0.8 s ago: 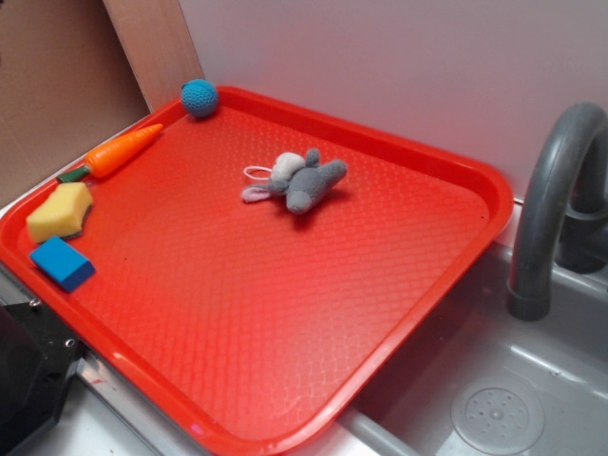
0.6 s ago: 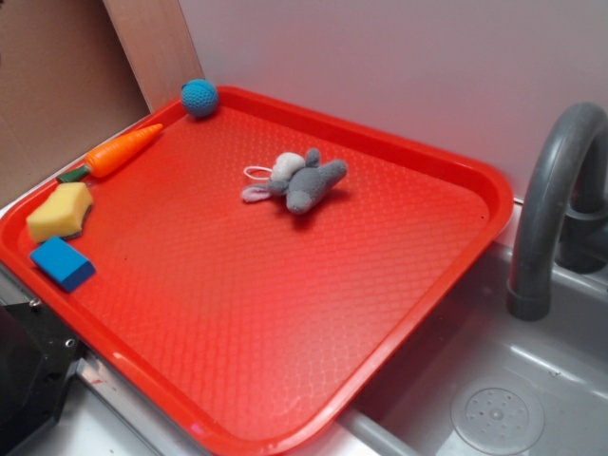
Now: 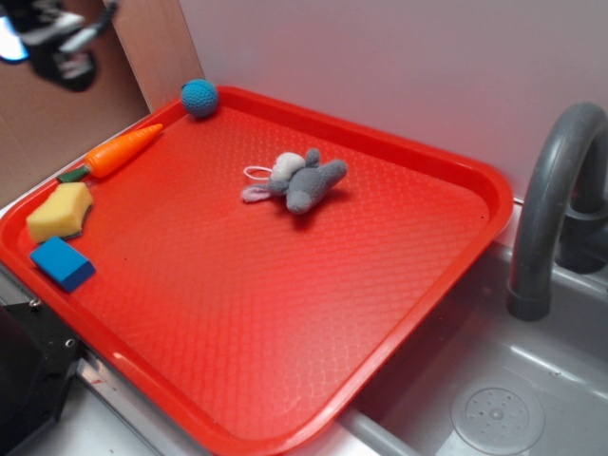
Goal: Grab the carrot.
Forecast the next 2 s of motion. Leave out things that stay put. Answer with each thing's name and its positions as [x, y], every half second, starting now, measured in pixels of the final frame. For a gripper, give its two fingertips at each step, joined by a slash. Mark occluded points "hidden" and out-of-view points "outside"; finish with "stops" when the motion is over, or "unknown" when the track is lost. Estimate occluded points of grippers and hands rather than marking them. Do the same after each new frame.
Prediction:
orange toy carrot: [115, 152] [115, 152] [115, 152] [99, 150] [84, 149]
robot's right gripper: [20, 56]/[72, 75] [96, 49]/[158, 77] [87, 91]/[137, 122] [68, 129]/[114, 157] [77, 137]/[107, 156]

